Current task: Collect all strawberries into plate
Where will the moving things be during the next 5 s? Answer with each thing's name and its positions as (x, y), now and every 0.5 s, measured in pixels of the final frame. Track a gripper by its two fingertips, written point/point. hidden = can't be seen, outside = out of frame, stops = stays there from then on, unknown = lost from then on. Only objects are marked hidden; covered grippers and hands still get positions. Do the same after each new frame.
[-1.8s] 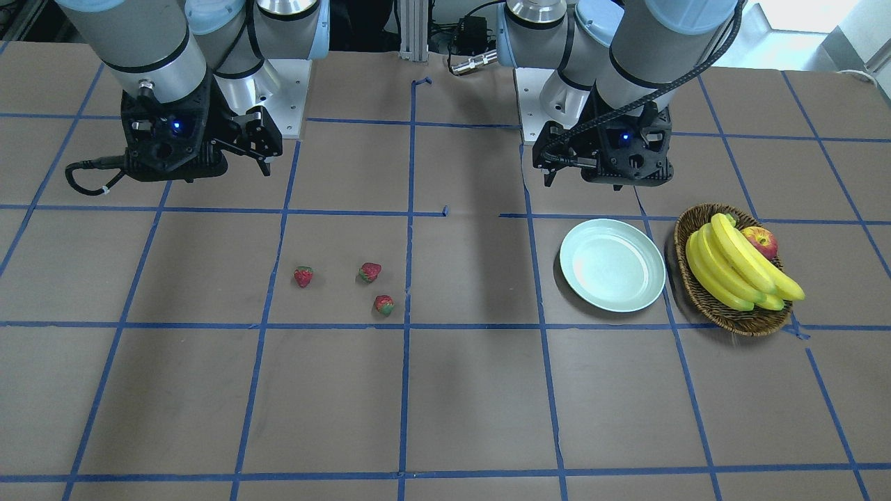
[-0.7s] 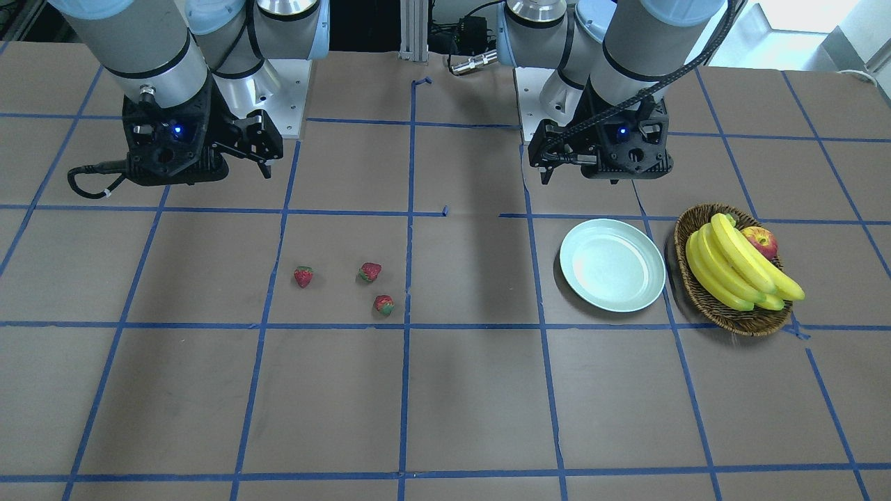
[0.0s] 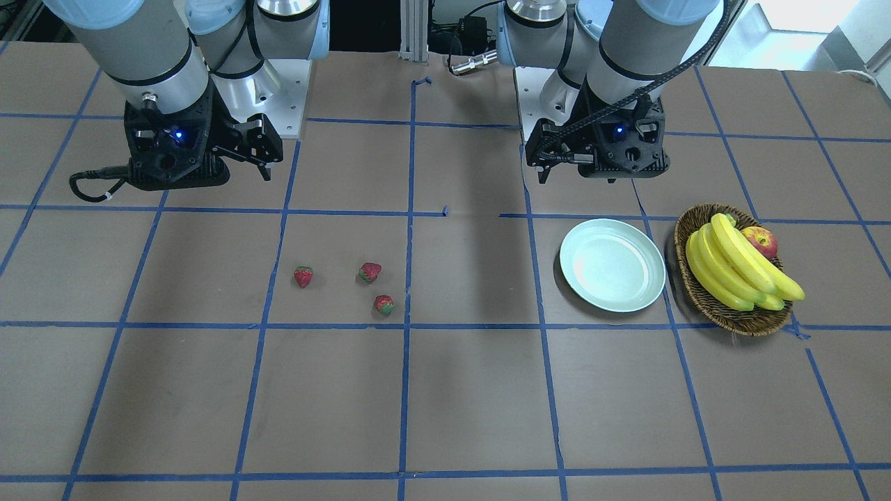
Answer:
robot's right gripper: (266, 177)/(196, 183) (268, 177)/(198, 183) (269, 177)/(199, 183) (268, 178)/(199, 184) (269, 178)/(199, 185) (271, 181)/(202, 188) (287, 224)/(224, 231) (310, 263)/(255, 269) (318, 273)/(267, 273) (319, 272)/(272, 269) (314, 275)/(280, 273)

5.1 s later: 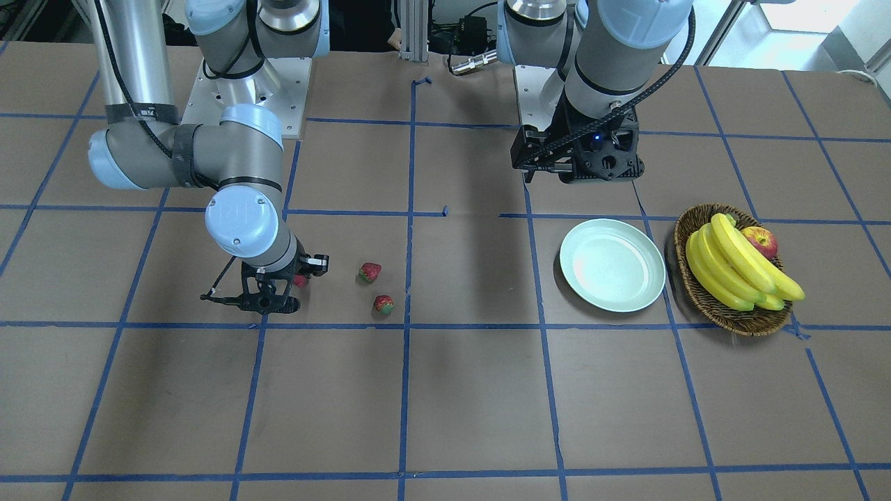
small red strawberry: (301, 278) hidden hidden hidden hidden (434, 283) stops
robot's right gripper: (310, 276)/(284, 274) (302, 281)/(285, 279) (339, 267)/(319, 267) (414, 256)/(395, 257) (444, 271)/(427, 273) (445, 276)/(429, 277) (454, 271)/(419, 275) (429, 260)/(378, 268) (399, 256)/(350, 270) (389, 250)/(344, 266) (388, 253)/(347, 269)

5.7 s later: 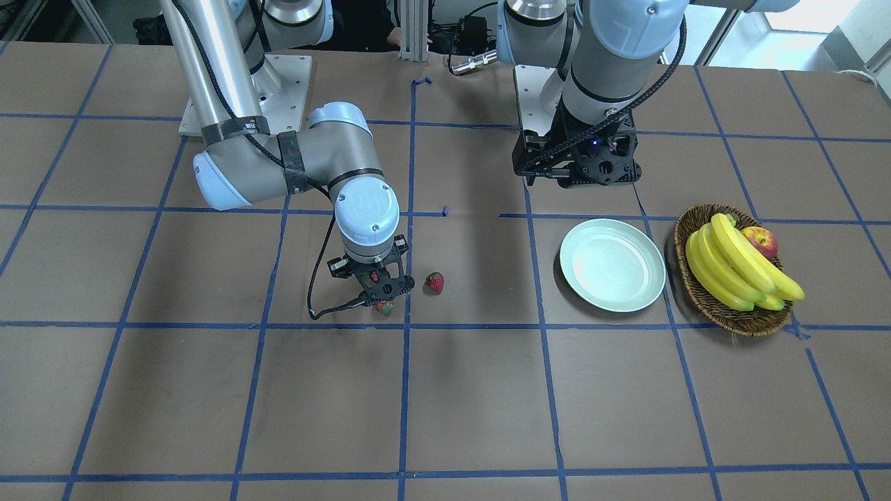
small red strawberry: (369, 273) hidden hidden hidden hidden hidden hidden hidden hidden (462, 269) (462, 269)
robot's right gripper: (377, 267)/(360, 273) (376, 271)/(359, 277) (384, 269)/(367, 275) (413, 263)/(397, 268) (447, 258)/(432, 263) (464, 258)/(449, 263) (469, 256)/(454, 261) (472, 253)/(450, 261) (479, 245)/(437, 261) (422, 252)/(373, 272) (389, 271)/(341, 294)

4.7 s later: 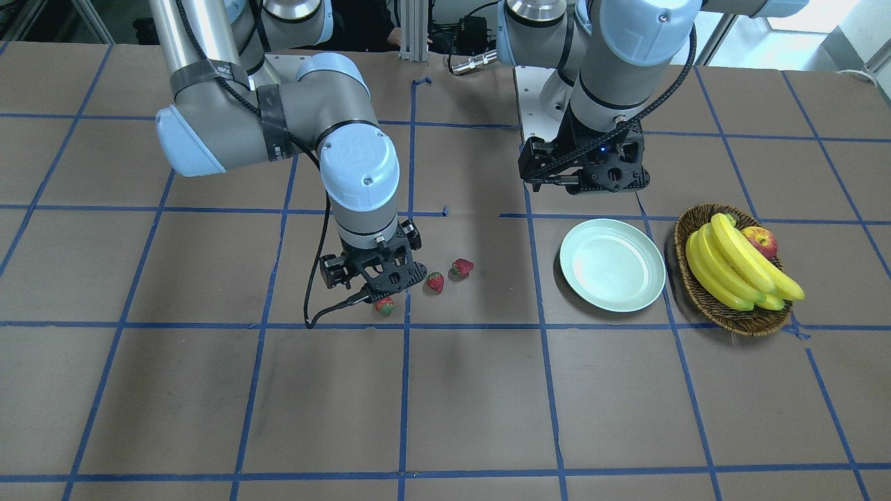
small red strawberry: (384, 305) hidden hidden hidden hidden (380, 303) hidden hidden hidden (461, 294) hidden
robot's left gripper: (595, 183)/(536, 187) (592, 185)/(534, 189) (590, 187)/(533, 192) (590, 188)/(533, 193) (589, 188)/(532, 193) (589, 188)/(532, 192) (595, 187)/(537, 192) (623, 187)/(565, 194) (641, 191)/(583, 197) stops
robot's right gripper: (400, 262)/(350, 284) (389, 277)/(343, 300) (394, 287)/(351, 308) (398, 292)/(358, 311) (386, 300)/(371, 306) (384, 302)/(368, 309) (394, 296)/(377, 302) (431, 291)/(415, 296) (458, 291)/(443, 296) (467, 289)/(452, 294) (474, 285)/(445, 296)

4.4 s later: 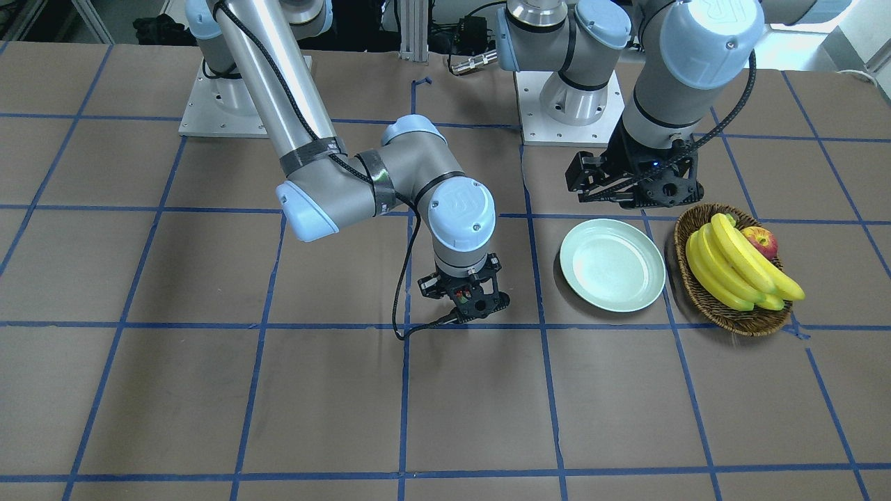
robot's left gripper: (640, 191)/(582, 197) (640, 191)/(582, 198) (639, 193)/(581, 200) (636, 200)/(579, 208) (605, 226)/(550, 235) (563, 265)/(509, 276) (517, 292)/(467, 306) (487, 302)/(440, 315) (478, 304)/(432, 317) (471, 303)/(430, 314) (459, 307)/(438, 312)
robot's right gripper: (467, 289)/(452, 294) (472, 286)/(447, 295) (484, 279)/(438, 297) (457, 255)/(405, 272) (367, 222)/(304, 236) (296, 209)/(227, 220) (271, 206)/(200, 215) (265, 209)/(197, 218) (269, 209)/(202, 219) stops

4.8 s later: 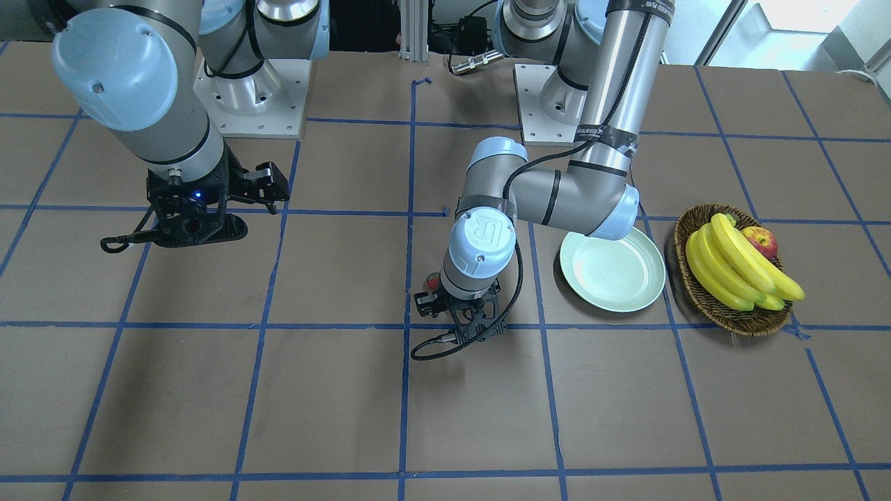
robot's left gripper: (464, 305)/(433, 313) (457, 304)/(441, 308) (482, 296)/(466, 299) (562, 286)/(545, 288) (618, 276)/(601, 276) (629, 271)/(606, 272) (648, 276)/(598, 276) (647, 282)/(595, 283) (618, 287)/(566, 291) (551, 286)/(501, 293) (501, 279)/(452, 282)

